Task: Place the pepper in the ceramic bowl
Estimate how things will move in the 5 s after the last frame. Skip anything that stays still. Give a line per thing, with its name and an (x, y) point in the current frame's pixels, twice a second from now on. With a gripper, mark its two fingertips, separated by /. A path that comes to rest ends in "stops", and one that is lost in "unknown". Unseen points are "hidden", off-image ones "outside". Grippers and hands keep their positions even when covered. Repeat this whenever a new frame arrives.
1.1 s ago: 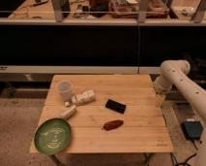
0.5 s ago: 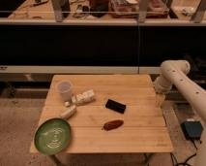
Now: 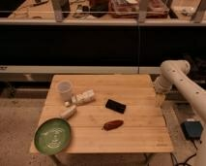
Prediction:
robot's right gripper: (156, 105)/(151, 87) (156, 105)/(151, 87) (156, 105)/(151, 87) (156, 105)/(151, 87) (156, 105)/(151, 87) (144, 107)/(138, 88) (139, 110)/(131, 91) (129, 112)/(120, 92) (118, 121)/(107, 102) (114, 130)/(103, 111) (113, 128)/(105, 115)

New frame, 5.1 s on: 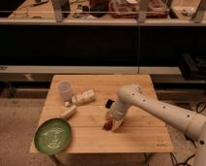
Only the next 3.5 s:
dark red pepper: (113, 125) (111, 121) (109, 120) (93, 113) (73, 104) (52, 114) (52, 125) (63, 137)
robot's right gripper: (113, 128)/(105, 115) (112, 126)/(106, 116) (111, 125)/(105, 116) (99, 113)/(93, 104) (76, 110)/(66, 101) (58, 119)/(46, 112) (60, 129)/(44, 123) (65, 130)/(39, 124)

